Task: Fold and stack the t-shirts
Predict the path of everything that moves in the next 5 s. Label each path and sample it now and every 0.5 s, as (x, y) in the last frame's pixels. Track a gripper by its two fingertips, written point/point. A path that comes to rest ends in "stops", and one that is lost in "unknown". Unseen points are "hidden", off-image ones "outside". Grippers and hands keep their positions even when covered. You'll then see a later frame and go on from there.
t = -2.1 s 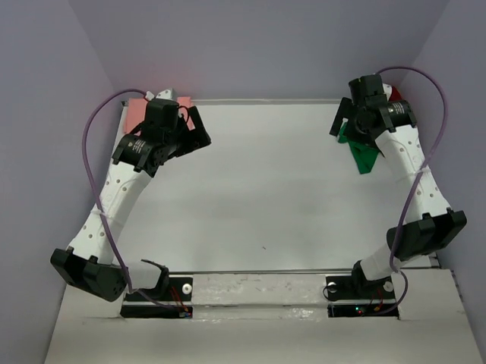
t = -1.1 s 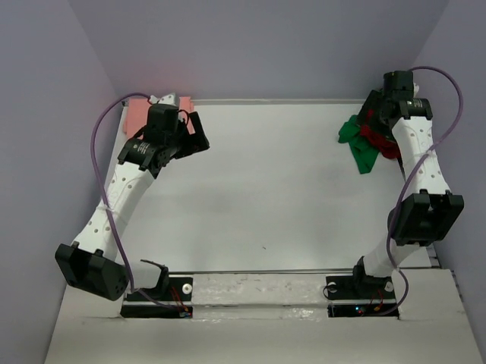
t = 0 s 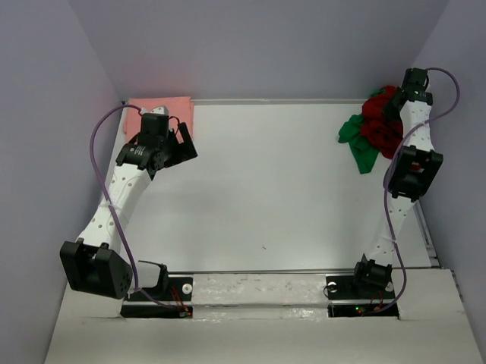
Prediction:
red t-shirt: (383, 124) (380, 127) (378, 129) (378, 129) (378, 129) (378, 129) (378, 129) (378, 128) (364, 134) (305, 162) (241, 178)
robot's left gripper: (169, 161)/(194, 153) (175, 162)/(199, 154) (181, 164)/(204, 156) (180, 163)/(204, 155) (179, 163)/(202, 156) (175, 165)/(198, 157) (174, 164)/(197, 158) (173, 165)/(196, 159) (174, 164)/(197, 157) (174, 161)/(198, 155) (174, 160)/(198, 154)
robot's right gripper: (385, 116)/(385, 116) (282, 124)/(282, 124) (313, 106)/(325, 112) (349, 110)/(369, 120) (370, 99)/(388, 110) (373, 108)/(386, 117) (374, 114)/(379, 117) (371, 111)/(371, 111) (356, 86)/(356, 86) (240, 128)/(240, 128) (286, 86)/(286, 86)

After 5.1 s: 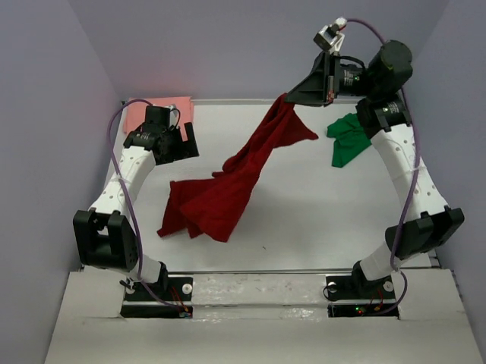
red t-shirt: (232, 180) (244, 192) (255, 204) (263, 196) (272, 188) (279, 183) (266, 189) (250, 199) (240, 207) (236, 211) (236, 211)
robot's left gripper: (174, 160)/(198, 154) (171, 158)/(195, 153) (168, 156)/(193, 151) (168, 156)/(193, 151) (171, 157)/(194, 152) (171, 158)/(195, 153) (171, 159)/(195, 153) (171, 161)/(195, 155) (175, 161)/(199, 156) (200, 173)/(222, 171) (216, 169)/(236, 169)
robot's right gripper: (282, 94)/(282, 94) (284, 129)/(284, 129) (251, 149)/(251, 149) (274, 149)/(274, 149) (318, 128)/(318, 128) (320, 116)/(320, 116) (247, 152)/(247, 152) (231, 168)/(240, 173) (239, 168)/(253, 172) (259, 159)/(272, 163) (261, 157)/(274, 162)

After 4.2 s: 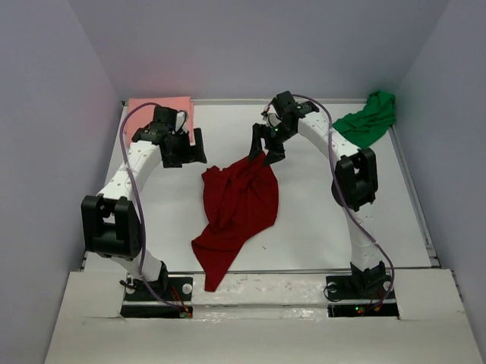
red t-shirt: (236, 211) (236, 211) (236, 211) (236, 211) (236, 211) (236, 211) (236, 211) (236, 211) (236, 211) (236, 207) (237, 165)
robot's left gripper: (183, 165)/(206, 161) (206, 169)/(227, 167) (222, 171)/(242, 173) (222, 169)/(239, 172) (222, 172)/(237, 174) (229, 176)/(229, 176) (226, 172)/(226, 172) (225, 173)/(225, 173) (224, 173)/(224, 173) (214, 168)/(214, 168) (141, 132)/(141, 132)
robot's right gripper: (248, 162)/(262, 166) (260, 157)/(274, 162) (262, 157)/(276, 162) (269, 157)/(282, 162) (270, 157)/(284, 162) (272, 155)/(285, 161) (267, 155)/(278, 160) (259, 150)/(268, 156) (256, 155)/(258, 157) (258, 154)/(258, 154) (305, 97)/(305, 97)

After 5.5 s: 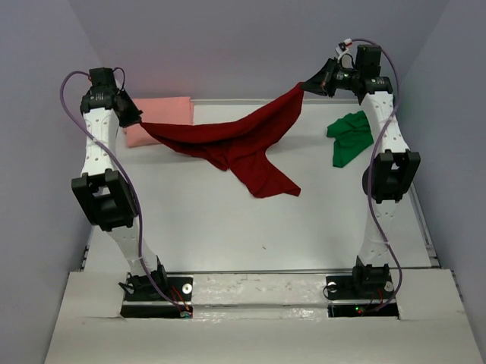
red t-shirt: (238, 141) (248, 152) (254, 180) (235, 230) (265, 204) (280, 187) (278, 206) (275, 225) (264, 225) (248, 219) (248, 213)
robot's left gripper: (140, 120)/(140, 120) (155, 141)/(155, 141) (110, 131)/(110, 131) (31, 168)/(31, 168) (99, 172)/(99, 172) (107, 156)/(107, 156) (102, 172)/(102, 172) (94, 190)/(94, 190) (125, 166)/(125, 166) (151, 167)/(151, 167) (167, 146)/(167, 146)
robot's right gripper: (300, 87)/(300, 87) (310, 112)/(310, 112) (356, 123)/(356, 123) (454, 132)/(454, 132) (395, 114)/(395, 114) (380, 74)/(380, 74) (400, 120)/(400, 120) (438, 164)/(438, 164) (360, 125)/(360, 125) (320, 136)/(320, 136) (300, 136)/(300, 136)

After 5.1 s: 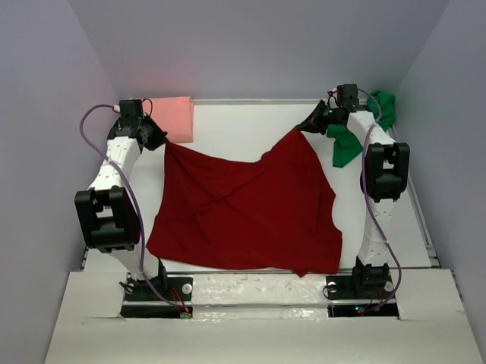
robot's right gripper: (297, 129)/(297, 129) (292, 140)/(292, 140) (295, 183)/(310, 192) (294, 172)/(310, 181) (287, 155)/(299, 163) (277, 160)/(289, 168) (274, 154)/(286, 160) (277, 153)/(290, 159) (282, 164)/(285, 166) (281, 166)/(281, 166) (256, 181)/(272, 189)

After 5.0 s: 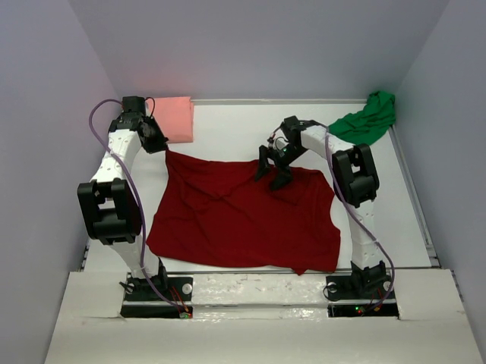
red t-shirt: (243, 215) (243, 215) (243, 215) (243, 215) (243, 215) (243, 215) (243, 215) (243, 215) (243, 214) (241, 201) (236, 180)
robot's left gripper: (167, 148)/(167, 148) (167, 147)/(167, 147) (168, 147)/(168, 147) (168, 148)/(168, 148) (168, 149)/(168, 149) (168, 150)/(168, 150) (168, 148)/(168, 148) (168, 148)/(168, 148) (168, 148)/(168, 148) (160, 135)/(160, 135) (149, 123)/(149, 123)
robot's right gripper: (256, 181)/(272, 189) (263, 172)/(279, 180) (285, 179)/(298, 182) (294, 193)/(307, 195) (289, 192)/(301, 194) (287, 194)/(299, 196) (290, 194)/(293, 195) (290, 199)/(294, 200) (291, 196)/(291, 196) (303, 124)/(303, 124) (315, 109)/(315, 109)

